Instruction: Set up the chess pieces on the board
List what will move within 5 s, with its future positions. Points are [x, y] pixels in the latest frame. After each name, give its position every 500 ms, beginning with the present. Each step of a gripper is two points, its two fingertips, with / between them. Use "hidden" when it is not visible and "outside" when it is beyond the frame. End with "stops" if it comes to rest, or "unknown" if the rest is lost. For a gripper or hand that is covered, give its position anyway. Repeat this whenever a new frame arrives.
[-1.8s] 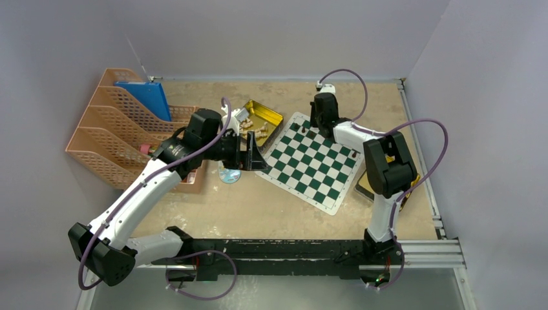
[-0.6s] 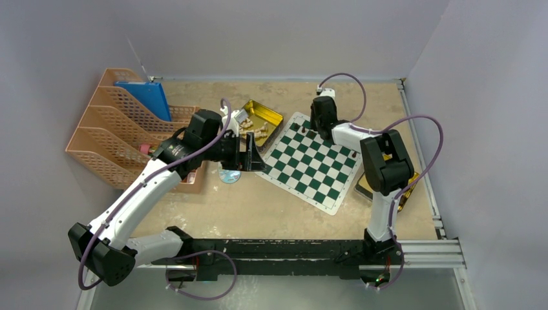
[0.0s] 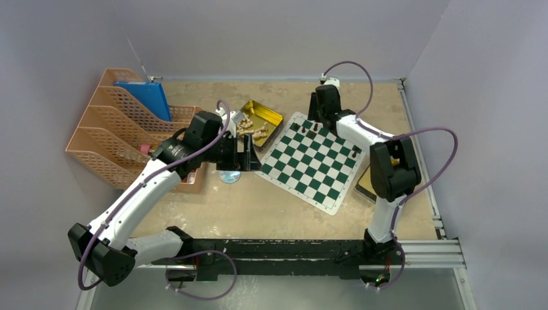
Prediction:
dark brown chess pawn: hidden [387, 177] [387, 177] [387, 177] [387, 177] hidden hidden hidden hidden hidden [295, 147]
robot's left gripper: [243, 167]/[262, 167] [246, 168]/[265, 169] [249, 177]/[265, 178] [249, 179]/[264, 180] [250, 180]/[265, 181] [252, 174]/[266, 175] [253, 170]/[267, 172] [252, 172]/[266, 173] [255, 163]/[266, 167] [263, 142]/[273, 147] [273, 140]/[282, 133]
robot's right gripper: [312, 113]/[323, 114] [348, 120]/[361, 126] [384, 155]/[390, 161] [389, 165]/[392, 170] [386, 169]/[389, 176] [387, 171]/[389, 177] [386, 175]/[387, 177] [388, 175]/[388, 177] [392, 164]/[393, 165] [344, 141]/[345, 141] [297, 150]/[298, 149]

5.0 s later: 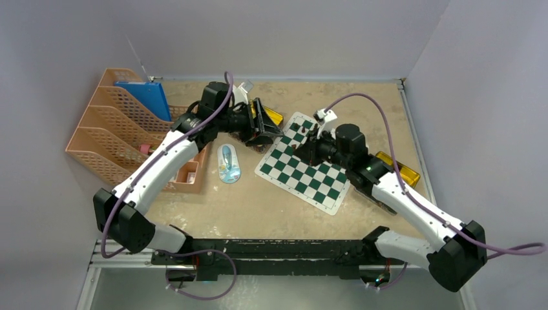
dark brown chess pawn: [295, 147] [286, 144] [278, 143] [276, 146] [273, 150] [268, 151] stops
robot's left gripper: [274, 140]/[283, 133] [273, 143]/[282, 134] [275, 145]/[282, 136] [276, 143]/[280, 140] [273, 148]/[275, 144] [266, 149]/[267, 145] [267, 149]/[268, 144] stops
robot's right gripper: [294, 151]/[295, 150] [283, 144]/[284, 143] [278, 143]/[279, 143] [278, 147]/[278, 146] [278, 142]/[282, 140] [276, 144]/[282, 136] [270, 151]/[274, 142] [268, 153]/[269, 147] stops

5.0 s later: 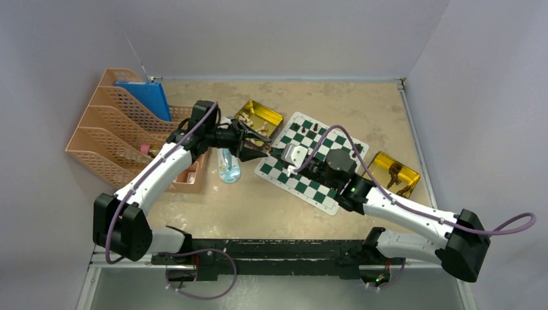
dark brown chess pawn: [268, 148] [284, 135] [310, 134] hidden hidden hidden hidden hidden hidden hidden [319, 136]
robot's left gripper: [267, 153]/[270, 141] [258, 146]/[267, 127] [255, 136]/[267, 134] [254, 140]/[267, 142] [248, 136]/[264, 140] stops
robot's right gripper: [269, 150]/[270, 149] [285, 135]/[286, 134] [313, 127]/[314, 127] [317, 134]/[318, 134] [323, 135]/[324, 135] [321, 138]/[321, 138] [319, 136]/[320, 137] stops

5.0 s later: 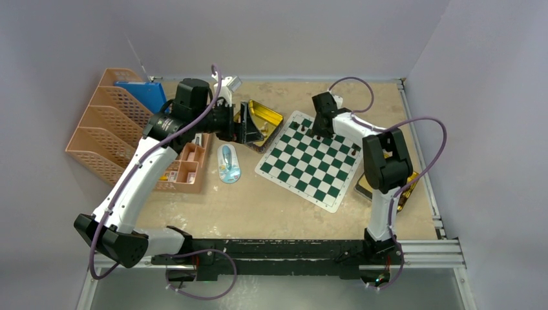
robot's left gripper: [246, 133]/[263, 137] [229, 135]/[251, 138] [234, 159]/[254, 160] [230, 165]/[251, 165] [228, 163]/[249, 164] [229, 163]/[250, 164] [228, 164]/[248, 165] [230, 166]/[249, 168] [230, 167]/[249, 169] [231, 169]/[250, 170] [229, 173]/[249, 173]
robot's right gripper: [317, 134]/[323, 135] [327, 120]/[334, 122] [380, 135]/[385, 140] [401, 158]/[405, 164] [391, 167]/[395, 174] [406, 148]/[412, 155] [406, 143]/[415, 144] [392, 166]/[399, 163] [388, 179]/[394, 175] stops

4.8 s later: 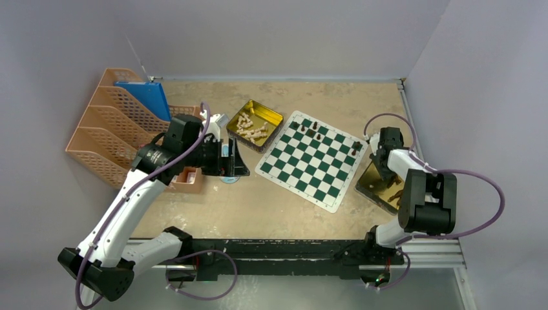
tall dark brown chess piece: [392, 182] [392, 182] [392, 182] [392, 182] [392, 182] [390, 183] hidden hidden hidden [381, 133] [358, 132]
dark brown chess piece: hidden hidden hidden hidden hidden hidden hidden [382, 141] [384, 135] [379, 134] [355, 134]
robot's left gripper: [230, 171]/[249, 172] [228, 173]/[247, 174] [226, 173]/[246, 174] [225, 171]/[245, 172] [223, 170]/[244, 171] [221, 169]/[242, 171] [225, 168]/[245, 170] [231, 166]/[249, 165] [238, 164]/[254, 162] [238, 152]/[253, 147] [248, 147]/[261, 139]
robot's right gripper: [388, 176]/[394, 174] [390, 172]/[396, 170] [390, 179]/[397, 175] [390, 176]/[396, 173] [390, 177]/[393, 175] [386, 176]/[389, 175] [388, 170]/[390, 169] [397, 156]/[399, 155] [395, 150]/[397, 150] [385, 123]/[388, 123] [359, 128]/[362, 129]

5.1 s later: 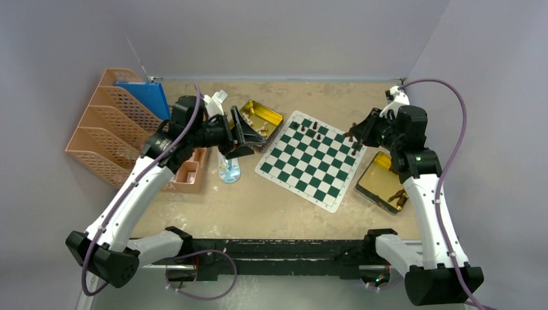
tall dark brown chess piece: [352, 132] [329, 128] [305, 125] [299, 118] [296, 116] [295, 119] [295, 122] [295, 124] [300, 129] [319, 138] [338, 143]
dark brown chess piece: [348, 134] [326, 130] [303, 128] [295, 122] [291, 119] [290, 122] [289, 124] [290, 127] [292, 125] [302, 122] [310, 120]
robot's left gripper: [255, 150]/[266, 140] [268, 139]/[276, 134] [276, 139]/[284, 125] [287, 131]/[289, 111] [291, 128]/[290, 106] [289, 123]/[287, 107] [287, 122]/[286, 112] [285, 128]/[285, 122] [285, 122]/[285, 120] [296, 109]/[298, 108] [314, 113]/[317, 114]
robot's right gripper: [352, 128]/[354, 129] [330, 124]/[332, 124] [307, 122]/[308, 122] [300, 113]/[301, 113] [296, 111]/[297, 112] [295, 114]/[296, 115] [296, 118]/[296, 119] [296, 120]/[297, 120] [300, 124]/[301, 125] [323, 117]/[325, 118] [337, 139]/[339, 140]

